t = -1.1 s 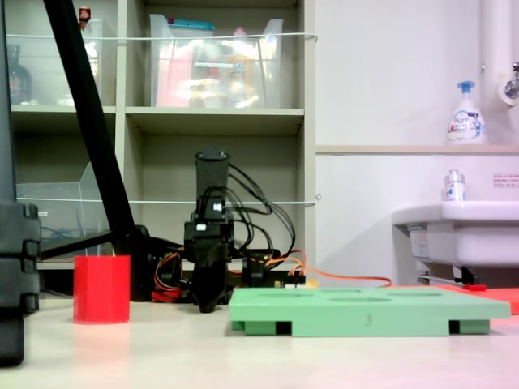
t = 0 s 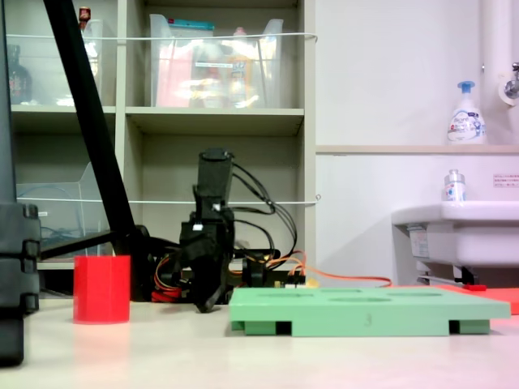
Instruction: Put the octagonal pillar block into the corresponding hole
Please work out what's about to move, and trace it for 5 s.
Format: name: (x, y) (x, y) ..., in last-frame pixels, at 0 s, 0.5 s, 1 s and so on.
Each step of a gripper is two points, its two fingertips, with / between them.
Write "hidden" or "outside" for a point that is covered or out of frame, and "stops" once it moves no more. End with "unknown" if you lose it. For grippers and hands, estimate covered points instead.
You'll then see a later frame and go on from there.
red octagonal pillar block: (101, 289) (101, 289) (101, 289) (101, 289) (101, 289) (101, 285) (116, 277) (194, 269) (273, 262) (332, 261) (349, 264)
black robot gripper: (202, 311)/(208, 310) (154, 284)/(186, 296) (105, 258)/(164, 281) (57, 231)/(142, 267) (46, 260)/(135, 289) (64, 270)/(135, 282) (89, 258)/(154, 271) (166, 254)/(233, 260) (244, 250)/(312, 249) (299, 249)/(369, 241) (314, 251)/(386, 240)

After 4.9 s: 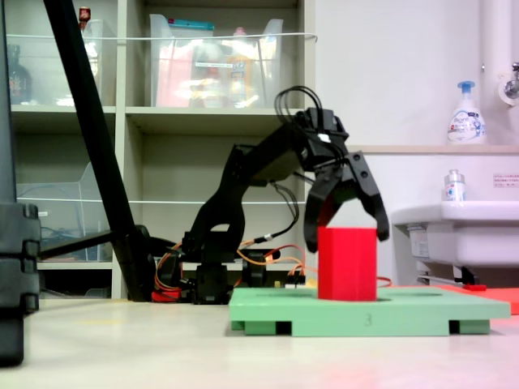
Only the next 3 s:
red octagonal pillar block: (347, 264) (356, 265) (362, 285) (362, 290) stops
black robot gripper: (312, 251)/(384, 240) (321, 248)/(393, 241) (327, 269)/(399, 264) outside outside outside (208, 306)/(212, 306)

